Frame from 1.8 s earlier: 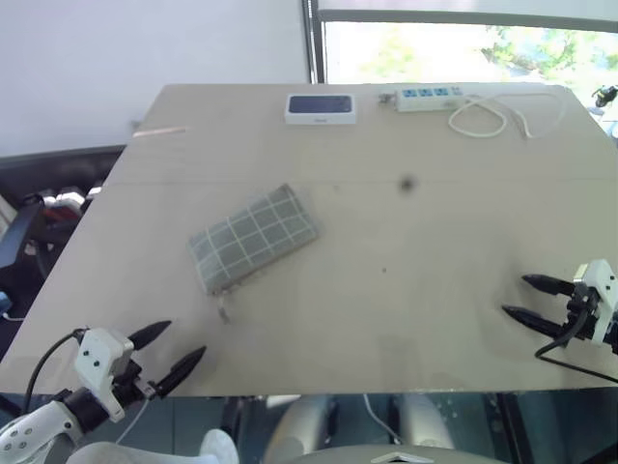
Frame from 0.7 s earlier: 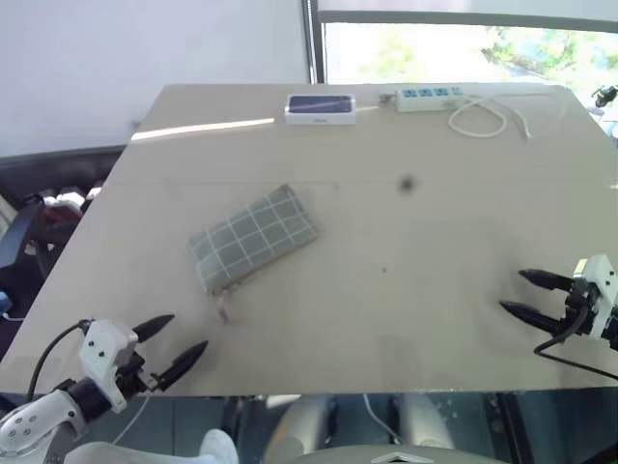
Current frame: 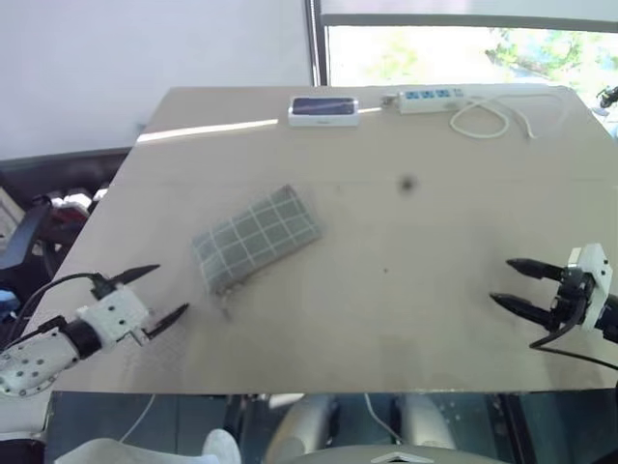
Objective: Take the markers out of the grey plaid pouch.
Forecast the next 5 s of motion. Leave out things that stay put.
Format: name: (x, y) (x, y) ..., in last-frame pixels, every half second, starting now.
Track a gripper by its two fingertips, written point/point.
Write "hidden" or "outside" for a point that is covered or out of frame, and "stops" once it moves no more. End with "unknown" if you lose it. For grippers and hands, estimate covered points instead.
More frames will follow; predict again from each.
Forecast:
grey plaid pouch: (256, 240) (269, 229) (298, 215) (333, 213) (351, 215) (366, 209) (387, 201) (404, 198) (416, 210) (424, 236) (416, 250)
black marker with red cap: hidden hidden hidden hidden hidden hidden hidden (406, 203) (417, 213) hidden hidden
left gripper: (160, 265)/(189, 304) (220, 231)/(239, 268) (279, 237)/(282, 255) (323, 239)/(318, 250) (342, 241)/(336, 251) (348, 233)/(344, 242) (353, 220)/(354, 227) (361, 213)/(363, 220) (372, 220)/(374, 226) (381, 239)/(383, 246) (382, 256)/(384, 263)
right gripper: (506, 261)/(489, 295) (466, 259)/(463, 301) (413, 249)/(404, 290) (376, 244)/(362, 283) (375, 245)/(368, 263) (396, 232)/(390, 243) (421, 208)/(406, 229) (422, 196)/(414, 208) (416, 207)/(414, 213) (406, 233)/(405, 241) (398, 247)/(401, 261)

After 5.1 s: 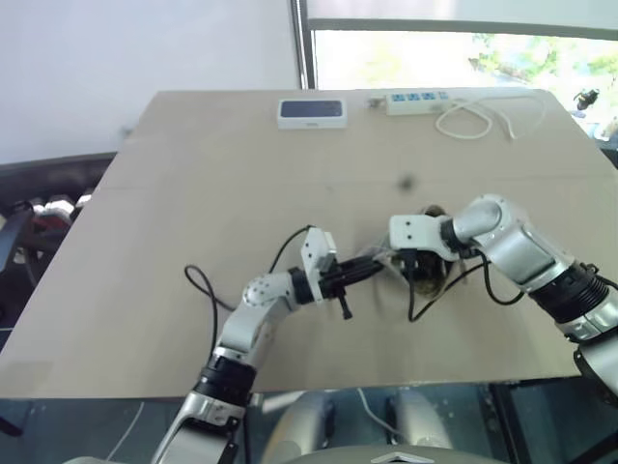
grey plaid pouch: (413, 251) (425, 253) (430, 256) (429, 259) (427, 263) (428, 262) (426, 245) (427, 240) (430, 234) (429, 232) (411, 227)
left gripper: (382, 258)/(384, 265) (382, 255)/(384, 262) (385, 256)/(387, 261) (385, 263)/(387, 269) (384, 272)/(386, 278) (385, 271)/(387, 277) (384, 267)/(386, 274) (385, 263)/(387, 271) (387, 250)/(389, 257) (391, 241)/(393, 246) (388, 237)/(390, 242)
right gripper: (398, 248)/(402, 264) (400, 253)/(401, 263) (408, 253)/(408, 259) (410, 258)/(411, 267) (410, 264)/(412, 278) (413, 263)/(414, 278) (427, 255)/(423, 276) (428, 252)/(424, 271) (417, 244)/(415, 258) (420, 243)/(418, 252) (416, 234)/(415, 241)

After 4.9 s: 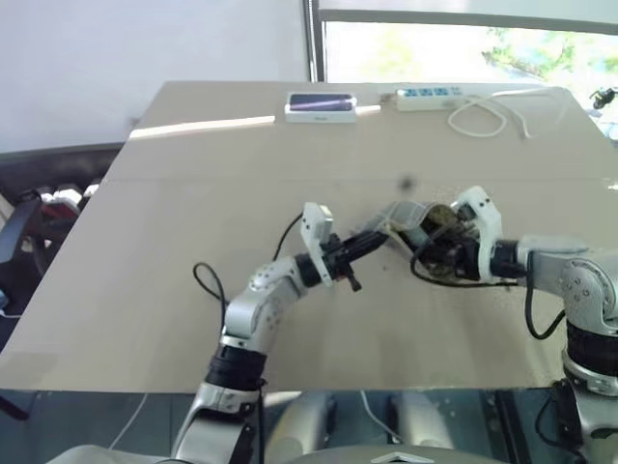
grey plaid pouch: (413, 232) (402, 209) (402, 213) (398, 218) (393, 222) (402, 239) (412, 261) (417, 258) (420, 264) (413, 267) (410, 260)
green highlighter: (417, 237) (441, 194) (484, 239) (500, 253) (506, 257) (508, 258) (508, 258) (508, 258) (508, 258) hidden hidden
left gripper: (386, 232)/(388, 237) (394, 257)/(396, 261) (370, 246)/(372, 249) (360, 247)/(362, 250) (355, 252)/(357, 255) (362, 260)/(364, 264) (369, 273)/(371, 278) (374, 265)/(376, 271) (383, 275)/(384, 280) (383, 281)/(384, 286) (377, 272)/(378, 276)
right gripper: (411, 242)/(410, 248) (436, 206)/(435, 213) (488, 248)/(485, 256) (474, 244)/(470, 252) (435, 225)/(432, 231) (405, 237)/(403, 244) (408, 258)/(409, 268) (410, 261)/(415, 275) (410, 268)/(419, 282) (399, 272)/(408, 284) (394, 265)/(400, 275)

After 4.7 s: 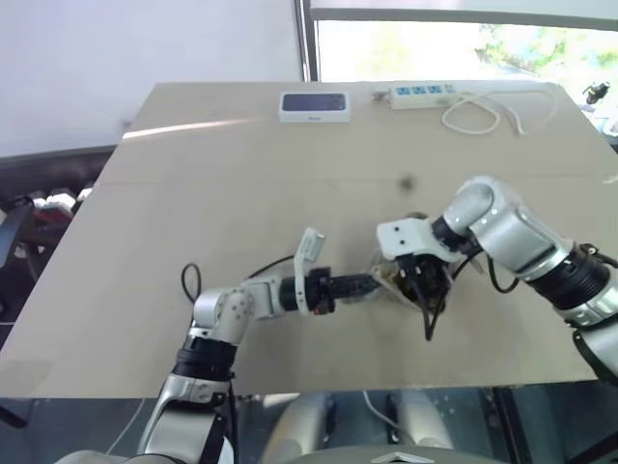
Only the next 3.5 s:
grey plaid pouch: (408, 266) (412, 257) (416, 248) (419, 243) (406, 202) (396, 171) (362, 179) (314, 185)
black marker with red cap: hidden hidden hidden (417, 249) (398, 218) (404, 175) (431, 220) (462, 249)
left gripper: (380, 279)/(380, 284) (375, 267)/(376, 271) (371, 254)/(372, 258) (371, 250)/(373, 254) (355, 236)/(358, 241) (345, 193)/(349, 199) (321, 199)/(326, 204) (290, 210)/(296, 215)
right gripper: (392, 271)/(401, 281) (395, 262)/(400, 271) (399, 253)/(400, 260) (405, 244)/(405, 251) (386, 211)/(388, 224) (396, 173)/(399, 185) (426, 214)/(420, 232) (462, 237)/(445, 264)

